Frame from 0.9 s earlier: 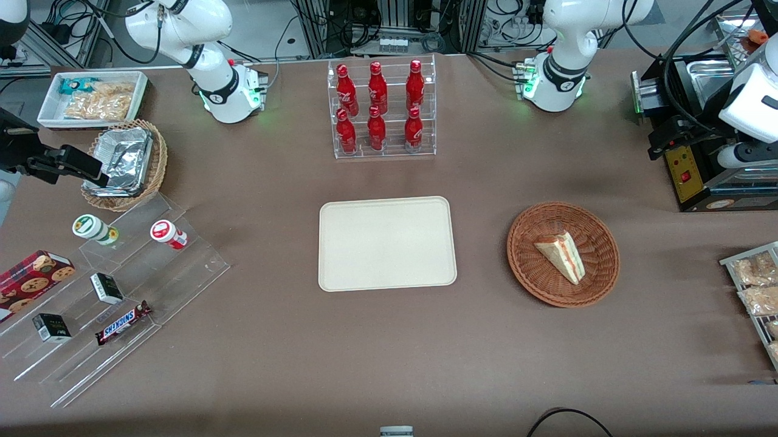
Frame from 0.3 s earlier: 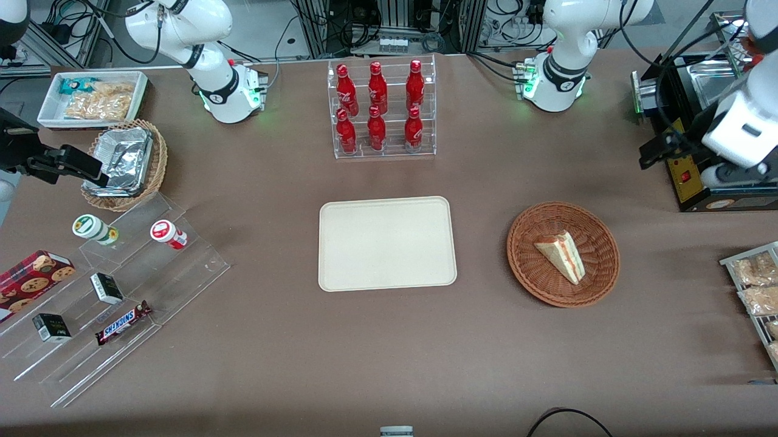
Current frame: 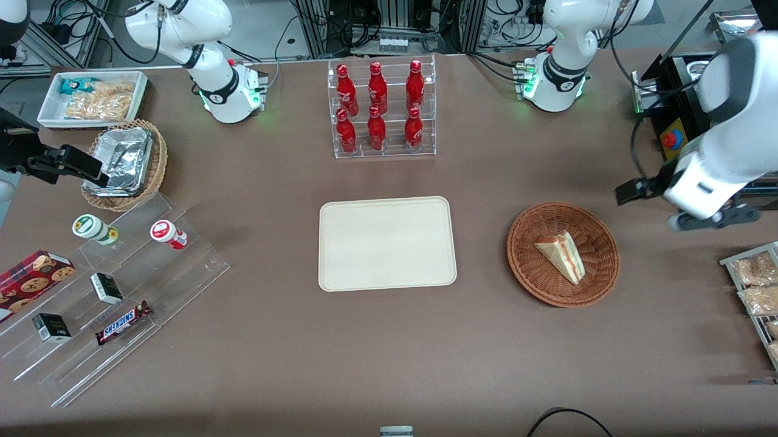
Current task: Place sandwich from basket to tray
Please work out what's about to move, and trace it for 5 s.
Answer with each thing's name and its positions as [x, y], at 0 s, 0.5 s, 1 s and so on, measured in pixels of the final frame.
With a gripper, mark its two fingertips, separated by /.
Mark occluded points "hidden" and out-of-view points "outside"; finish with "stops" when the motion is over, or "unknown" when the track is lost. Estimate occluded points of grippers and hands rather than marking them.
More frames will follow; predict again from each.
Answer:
triangular sandwich: [562, 256] [562, 256] [562, 256] [562, 256] [562, 256] [570, 262] [548, 249] [463, 239] [384, 229] stops
gripper: [621, 199]/[665, 193] [574, 241]/[603, 222] [560, 249]/[583, 228] [551, 252]/[573, 232] [550, 253]/[564, 239] [563, 253]/[567, 249] [544, 236]/[549, 232] [434, 206]/[440, 204] [379, 207]/[385, 206] [380, 214]/[385, 213] [383, 219]/[388, 219]

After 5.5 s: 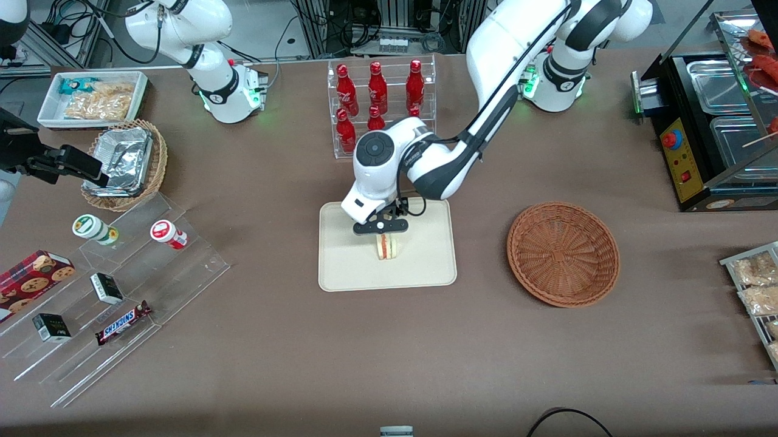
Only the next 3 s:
gripper: [366, 221]/[392, 219] [396, 226]/[432, 216] [516, 210]/[556, 190] [611, 169]/[659, 155] [633, 149]/[683, 143] [657, 148]/[708, 146] [664, 157]/[716, 155]

